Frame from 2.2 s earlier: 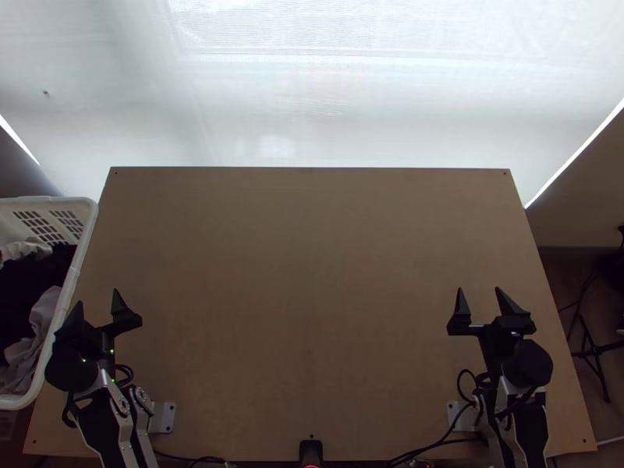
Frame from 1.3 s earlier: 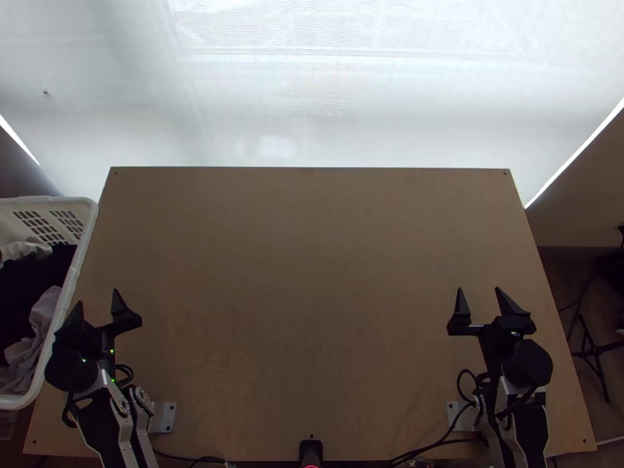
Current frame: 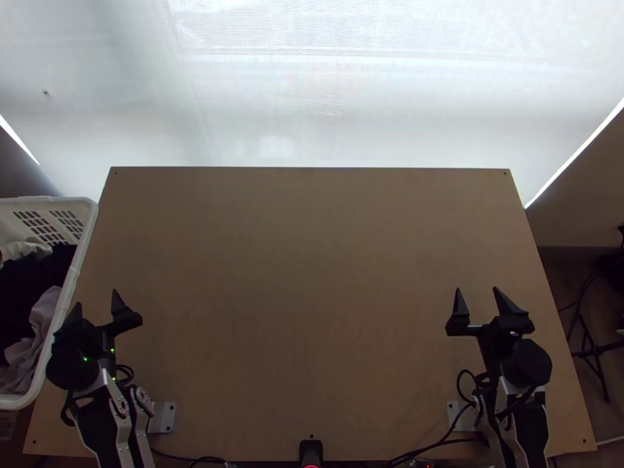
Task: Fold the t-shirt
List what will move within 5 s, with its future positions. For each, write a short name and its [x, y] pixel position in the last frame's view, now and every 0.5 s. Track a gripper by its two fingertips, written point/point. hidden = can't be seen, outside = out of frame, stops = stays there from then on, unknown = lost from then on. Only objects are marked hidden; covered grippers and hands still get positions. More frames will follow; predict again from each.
black printed t-shirt: [21, 281] [21, 281] [21, 281] [21, 281] [21, 281] [21, 281] [23, 276] [24, 267] [39, 224] [89, 189] [159, 230]
robot's left gripper: [81, 303]/[118, 290] outside/[27, 269] outside outside outside outside outside outside outside [96, 97]/[97, 97] [265, 199]/[265, 199]

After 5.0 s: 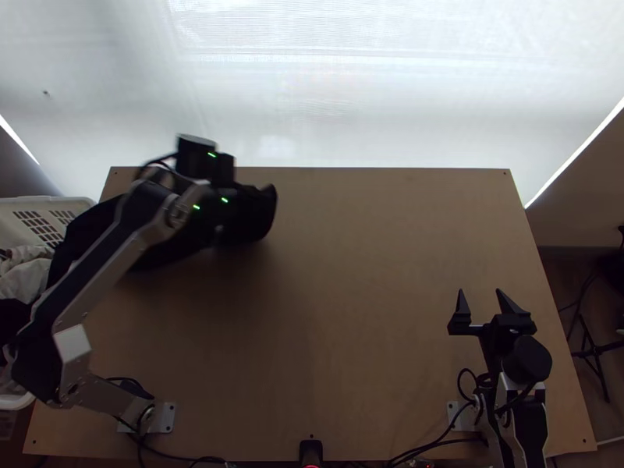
black printed t-shirt: [159, 230] [198, 247] [248, 255] [271, 257] stops
robot's left gripper: [265, 199]/[265, 199] [340, 258]/[340, 258] [396, 264]/[396, 265] [402, 247]/[429, 259] [293, 163]/[325, 169] [142, 168]/[174, 162] [116, 202]/[146, 192] [112, 212]/[141, 201] [110, 213]/[138, 201] stops
robot's right gripper: [457, 290]/[497, 289] [459, 289]/[499, 289] [462, 288]/[502, 290] [466, 288]/[505, 290] [481, 280]/[526, 282] [488, 263]/[533, 266] [397, 220]/[437, 212] [297, 295]/[315, 258] [273, 312]/[282, 275] [267, 300]/[275, 269] [272, 287]/[274, 277]

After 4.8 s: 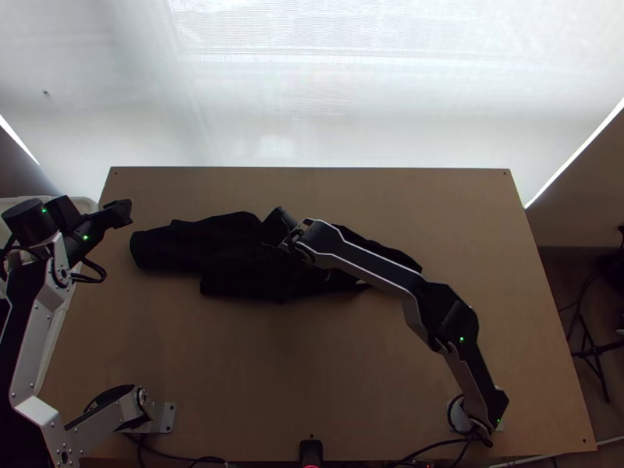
black printed t-shirt: [271, 257] [271, 256] [278, 252] [286, 249] [288, 249] [288, 252] [288, 252] [286, 247] [275, 222] [291, 214] [335, 224]
robot's left gripper: [105, 214]/[133, 202] [105, 213]/[133, 200] [109, 208]/[136, 196] [123, 219]/[149, 207] [140, 229]/[164, 218] [155, 211]/[178, 203] [159, 221]/[182, 216] [169, 219]/[170, 219] [123, 163]/[123, 163] [121, 151]/[121, 151] [116, 181]/[116, 181]
robot's right gripper: [269, 294]/[277, 267] [275, 276]/[275, 275] [319, 218]/[319, 218] [362, 212]/[363, 212] [369, 219]/[369, 219] [364, 225]/[364, 225] [365, 224]/[366, 224] [365, 226]/[366, 225] [396, 201]/[396, 201] [428, 166]/[428, 166] [500, 147]/[501, 146]

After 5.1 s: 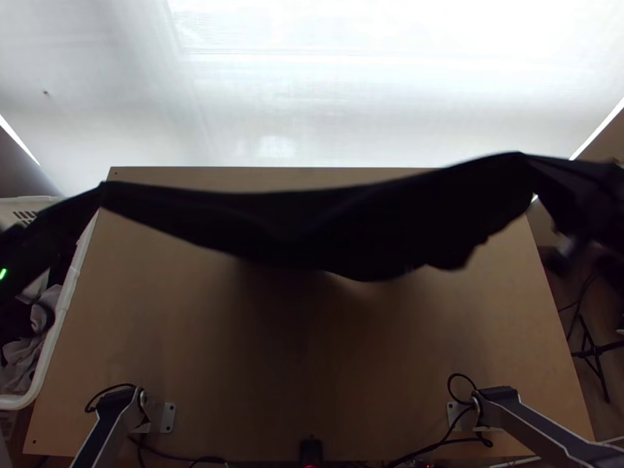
black printed t-shirt: [341, 225] [350, 315] [328, 309] [315, 292] [316, 241] [320, 114] [313, 128] [302, 192] [309, 250] [320, 276] [325, 282]
robot's left gripper: [110, 187]/[110, 187] [77, 230]/[77, 230] [83, 199]/[83, 199] [152, 193]/[152, 193] [159, 146]/[159, 146] [84, 26]/[84, 26] outside outside [126, 154]/[126, 154] [186, 196]/[186, 196] [191, 178]/[197, 172]
robot's right gripper: [516, 155]/[516, 155] [601, 228]/[602, 226] [537, 181]/[537, 180] [426, 180]/[426, 180] [418, 131]/[419, 131] [506, 18]/[506, 17] [578, 70]/[578, 70] [592, 91]/[593, 90] [467, 153]/[467, 153] [419, 202]/[419, 202] [401, 197]/[421, 188]

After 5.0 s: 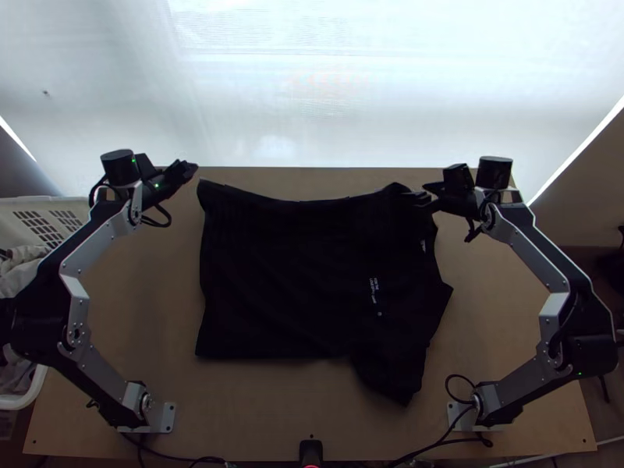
robot's left gripper: [189, 177]/[198, 169] [179, 198]/[201, 184] [185, 230]/[213, 226] [193, 254]/[223, 255] [196, 268]/[227, 271] [196, 268]/[227, 271] [194, 262]/[225, 265] [193, 259]/[224, 262] [189, 258]/[220, 261] [177, 285]/[208, 293] [179, 328]/[204, 348]
robot's right gripper: [401, 195]/[423, 186] [425, 231]/[450, 237] [431, 293]/[452, 302] [436, 314]/[462, 319] [424, 338]/[451, 348] [418, 349]/[443, 360] [412, 342]/[434, 352] [412, 345]/[428, 351] [415, 340]/[422, 342] [420, 337]/[420, 337] [419, 332]/[419, 332]

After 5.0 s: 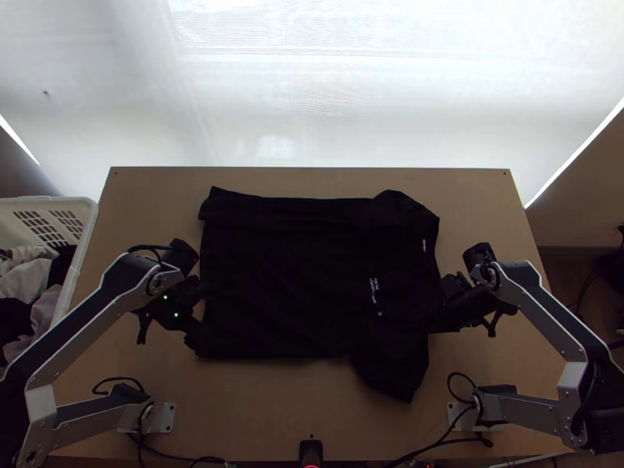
black printed t-shirt: [326, 283] [326, 283] [326, 283] [329, 277] [329, 258] [326, 221] [323, 181] [320, 141] [309, 256] [316, 297] [320, 303]
robot's left gripper: [179, 328]/[204, 348] [189, 343]/[208, 366] [204, 356]/[207, 359] [212, 313]/[212, 313] [209, 271]/[209, 271] [188, 203]/[188, 203] [126, 84]/[126, 84] outside [6, 145]/[6, 145] [160, 221]/[160, 221] [190, 213]/[190, 213]
robot's right gripper: [419, 332]/[419, 332] [418, 329]/[418, 329] [418, 327]/[418, 327] [425, 326]/[425, 326] [437, 282]/[437, 282] [452, 205]/[452, 205] [499, 96]/[499, 96] outside [576, 141]/[576, 141] [458, 200]/[458, 200] [429, 209]/[429, 209]

